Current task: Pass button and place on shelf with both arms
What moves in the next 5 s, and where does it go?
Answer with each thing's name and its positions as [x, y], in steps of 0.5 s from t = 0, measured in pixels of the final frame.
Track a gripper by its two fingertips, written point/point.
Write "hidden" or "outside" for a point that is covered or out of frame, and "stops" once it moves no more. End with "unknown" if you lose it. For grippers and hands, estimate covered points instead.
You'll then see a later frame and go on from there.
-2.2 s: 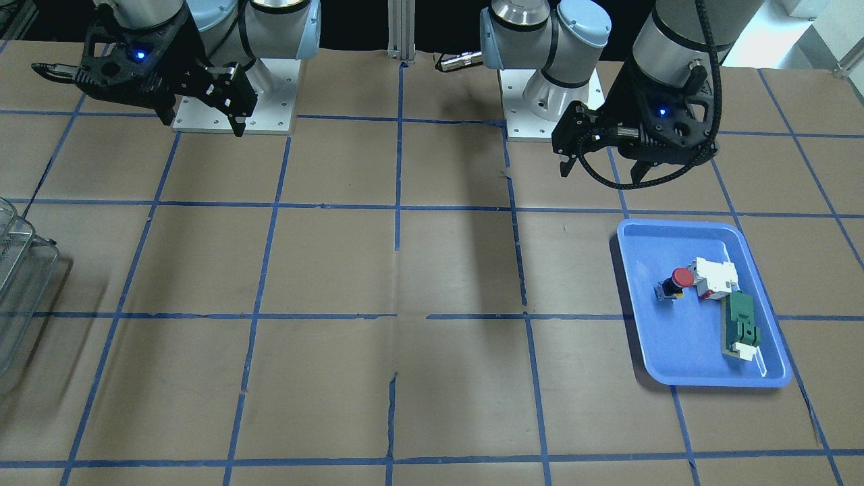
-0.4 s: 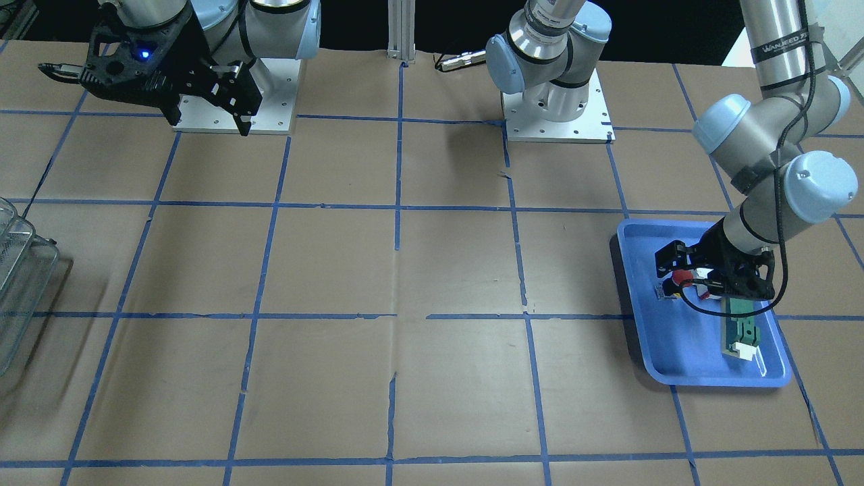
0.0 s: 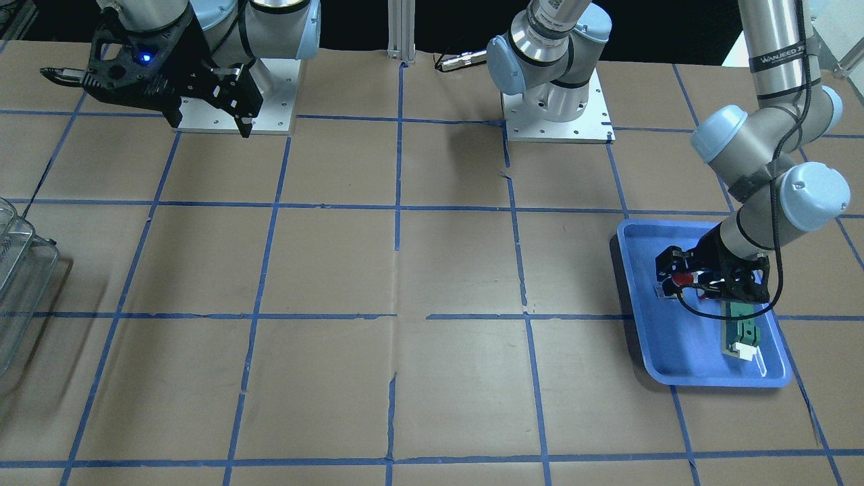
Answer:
red push button: [676, 282] [669, 286] [629, 281] [505, 252] [406, 203] [336, 141] [322, 132] [322, 131] stops
robot's left gripper: [700, 281]/[657, 276] [688, 284]/[670, 282] [646, 283]/[630, 279] [522, 267]/[513, 256] [391, 196]/[384, 178] [344, 148]/[337, 126] [332, 139]/[323, 116] stops
robot's right gripper: [245, 133]/[181, 123] [246, 141]/[181, 131] [245, 147]/[178, 150] [234, 145]/[171, 176] [227, 138]/[171, 185] [222, 126]/[173, 179] [235, 91]/[193, 151] [251, 80]/[218, 142] [273, 98]/[248, 160] [303, 99]/[283, 160] [314, 91]/[295, 154]

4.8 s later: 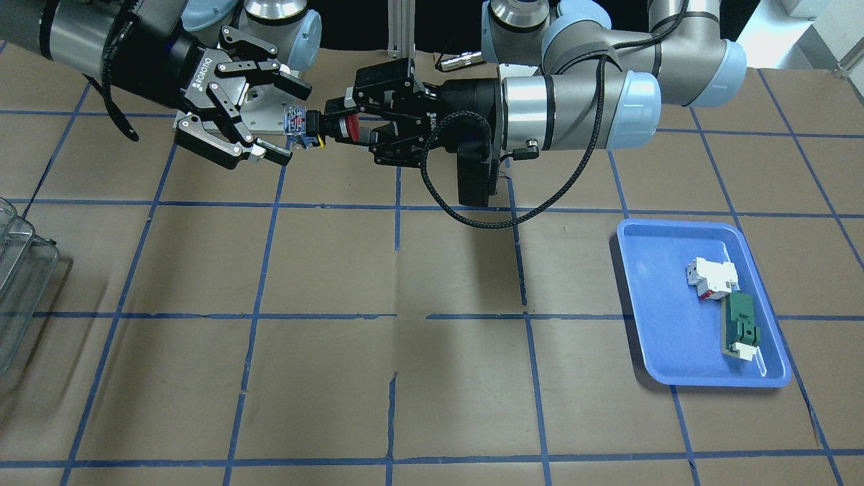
red push button: [321, 126] [321, 124] [321, 122] [324, 115] [297, 125] [243, 149] [136, 175] [21, 207] hidden hidden hidden
robot's left gripper: [331, 132]/[322, 110] [331, 133]/[322, 110] [331, 129]/[322, 105] [332, 125]/[323, 102] [340, 133]/[324, 91] [362, 158]/[333, 105] [426, 213]/[377, 180] [515, 204]/[457, 197] [588, 182]/[526, 184] [601, 184]/[536, 179] [602, 182]/[537, 176]
robot's right gripper: [310, 95]/[292, 157] [319, 88]/[301, 151] [328, 88]/[313, 148] [332, 104]/[325, 136] [330, 108]/[324, 136] [290, 134]/[281, 161] [158, 168]/[137, 194] [18, 191]/outside outside outside outside

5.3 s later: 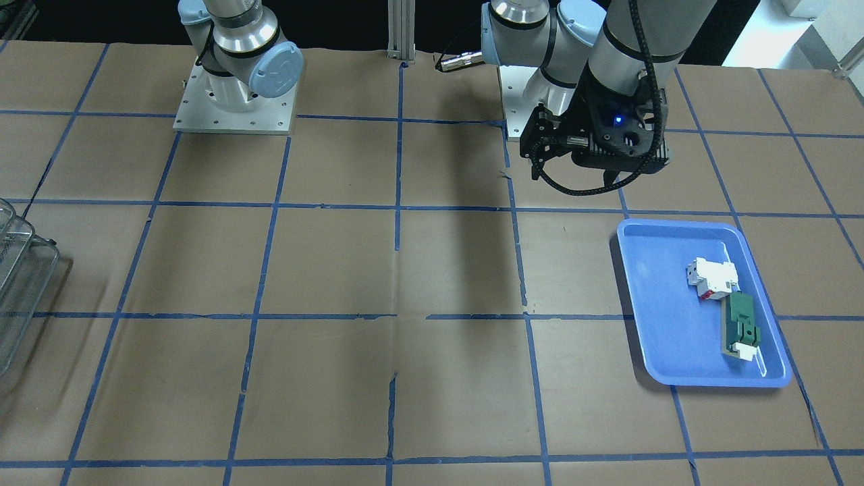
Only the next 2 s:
robot's right gripper: outside [19, 169]/outside [174, 148]/[103, 157] [256, 139]/[189, 139] [257, 144]/[194, 140]

